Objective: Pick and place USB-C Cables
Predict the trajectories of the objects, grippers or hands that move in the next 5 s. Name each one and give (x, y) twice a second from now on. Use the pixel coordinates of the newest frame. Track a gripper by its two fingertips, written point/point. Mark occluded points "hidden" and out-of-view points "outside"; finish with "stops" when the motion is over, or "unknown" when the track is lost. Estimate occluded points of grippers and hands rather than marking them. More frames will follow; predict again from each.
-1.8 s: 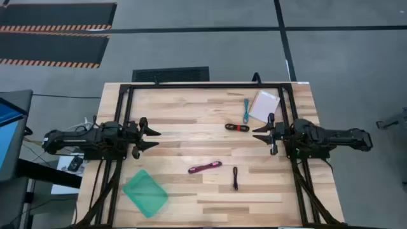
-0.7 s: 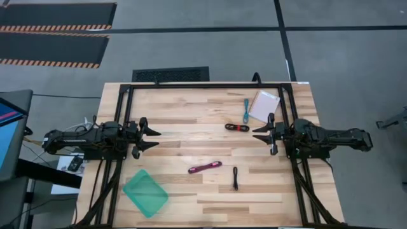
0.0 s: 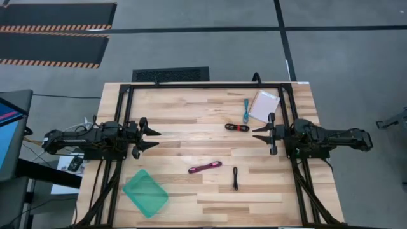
robot's left gripper: (160, 135)/(159, 143) (160, 135)/(159, 143) (160, 131)/(159, 139) (159, 126)/(159, 133) (158, 125)/(158, 131) (170, 127)/(172, 133) (194, 144)/(194, 152) (205, 158)/(204, 166) (203, 161)/(203, 170) (202, 162)/(202, 166) (204, 158)/(204, 158)
robot's right gripper: (252, 136)/(252, 131) (253, 135)/(252, 132) (253, 133)/(252, 130) (253, 126)/(253, 123) (257, 116)/(258, 113) (249, 120)/(251, 117) (242, 130)/(245, 125) (239, 139)/(241, 132) (238, 141)/(240, 135) (237, 139)/(239, 133) (235, 138)/(237, 132)

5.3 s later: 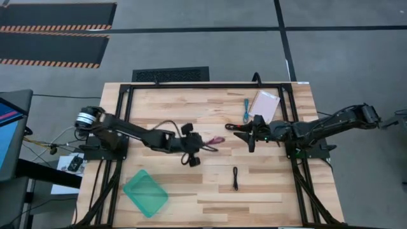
magenta coiled cable: (208, 144) (188, 127) (179, 121) (180, 126) (181, 130) (180, 135) (179, 137) (182, 137) (183, 137) (183, 138) (181, 145)
robot's left gripper: (205, 144)/(205, 144) (186, 129)/(186, 129) (176, 123)/(176, 123) (180, 127)/(180, 127) (178, 133)/(178, 133) (178, 138)/(178, 138) (178, 139)/(178, 139) (178, 140)/(178, 140) (182, 140)/(182, 140) (182, 140)/(182, 140) (180, 139)/(182, 148)
robot's right gripper: (233, 133)/(234, 128) (229, 130)/(231, 124) (208, 131)/(210, 120) (185, 137)/(186, 126) (184, 139)/(184, 128) (184, 140)/(184, 128) (184, 143)/(183, 130) (182, 141)/(181, 128) (182, 140)/(181, 131) (181, 138)/(181, 137) (185, 140)/(185, 140)

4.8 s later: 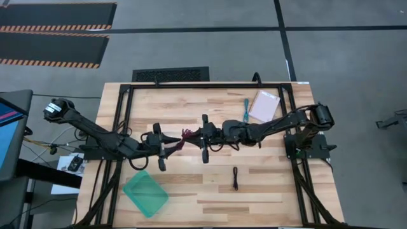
magenta coiled cable: (182, 140) (179, 151) (176, 163) (154, 185) (150, 194) (152, 190) (152, 187) (152, 186) (153, 191) (147, 194) (147, 194)
robot's left gripper: (182, 140)/(183, 145) (174, 132)/(176, 140) (157, 116)/(159, 123) (151, 109)/(153, 116) (151, 109)/(154, 116) stops
robot's right gripper: (182, 139)/(182, 138) (194, 143)/(194, 142) (174, 163)/(174, 163) (148, 189)/(148, 188) (148, 197)/(148, 195) (149, 197)/(147, 186) (149, 195)/(147, 183) (150, 192)/(147, 180) (154, 197)/(150, 185) (151, 188)/(148, 176) (173, 164)/(173, 152)

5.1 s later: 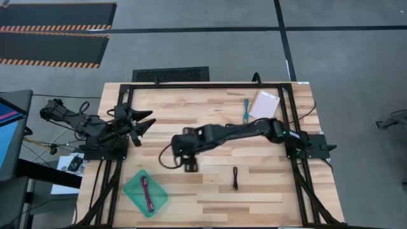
thin black coiled cable: (235, 178) (235, 178) (235, 178) hidden hidden hidden (235, 178) (235, 178) (234, 177) (220, 171) (193, 163)
robot's left gripper: (152, 112)/(155, 119) (149, 112)/(151, 119) (149, 122)/(150, 128) (164, 130)/(165, 137) (174, 136)/(176, 143) (174, 133)/(176, 141) (174, 133)/(176, 140) (175, 134)/(178, 141) (177, 136)/(179, 143) (178, 137)/(179, 145) (173, 132)/(174, 140)
robot's right gripper: (183, 160)/(183, 148) (217, 147)/(221, 135) (253, 154)/(262, 146) (245, 171)/(255, 166) (234, 179)/(244, 175) (232, 181)/(242, 178) (233, 181)/(242, 178) (233, 181)/(242, 178) (236, 178)/(239, 177) (223, 172)/(224, 172) (191, 165)/(191, 165)

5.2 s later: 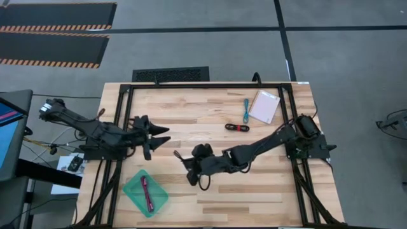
thin black coiled cable: (182, 160) (170, 162) (166, 160) (153, 163) (138, 174) (141, 181) (145, 184) stops
robot's left gripper: (169, 130)/(170, 137) (153, 117)/(152, 125) (141, 109)/(141, 116) (139, 108)/(139, 114) (139, 108)/(139, 114) (139, 108)/(139, 114) stops
robot's right gripper: (183, 163)/(183, 162) (171, 163)/(172, 163) (168, 159)/(168, 159) (157, 159)/(157, 159) (135, 176)/(135, 176) (141, 183)/(141, 183) (145, 184)/(145, 184) (146, 185)/(146, 184) (146, 187)/(146, 185) (145, 189)/(146, 182) (151, 179)/(151, 170)

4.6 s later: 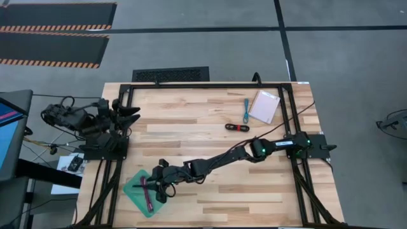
black cable with red strap: (237, 128) (237, 128) hidden (237, 128) (237, 128) (237, 128) (237, 128) (235, 128) (228, 131) (216, 135) (198, 145)
robot's right gripper: (145, 188)/(146, 181) (156, 176)/(156, 167) (212, 141)/(212, 133) (226, 131)/(227, 124) (236, 129)/(239, 123) (238, 132)/(243, 123) (237, 132)/(240, 122) (237, 132)/(239, 126) (234, 132)/(235, 130) (211, 141)/(212, 140) (200, 147)/(200, 145)

